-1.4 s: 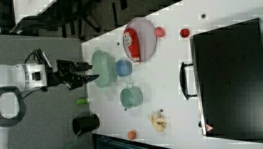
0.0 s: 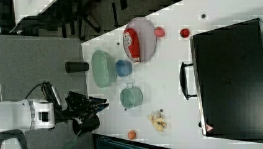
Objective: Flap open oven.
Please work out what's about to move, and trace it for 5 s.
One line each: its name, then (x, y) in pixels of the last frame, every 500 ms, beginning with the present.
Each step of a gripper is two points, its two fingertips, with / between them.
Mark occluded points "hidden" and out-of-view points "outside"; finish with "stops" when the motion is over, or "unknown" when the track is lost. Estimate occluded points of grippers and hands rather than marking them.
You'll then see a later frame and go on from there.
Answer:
oven door with black handle: (193, 81) (193, 81) (193, 81) (193, 81) (193, 81) (191, 81) (188, 80) (187, 80) stops
black robot gripper: (109, 105)/(107, 100) (137, 98)/(138, 94) (162, 92)/(165, 89) (176, 89)/(177, 86) (189, 85)/(190, 83) (187, 84)/(187, 82) (181, 82)/(181, 81) (178, 82)/(177, 80) (178, 82)/(177, 81) (177, 83)/(177, 82) (155, 76)/(153, 74)

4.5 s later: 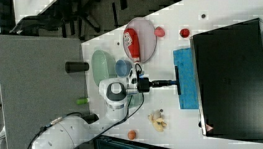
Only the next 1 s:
black robot gripper: (178, 83)/(178, 82) (156, 76)/(154, 74) (134, 81)/(132, 78)

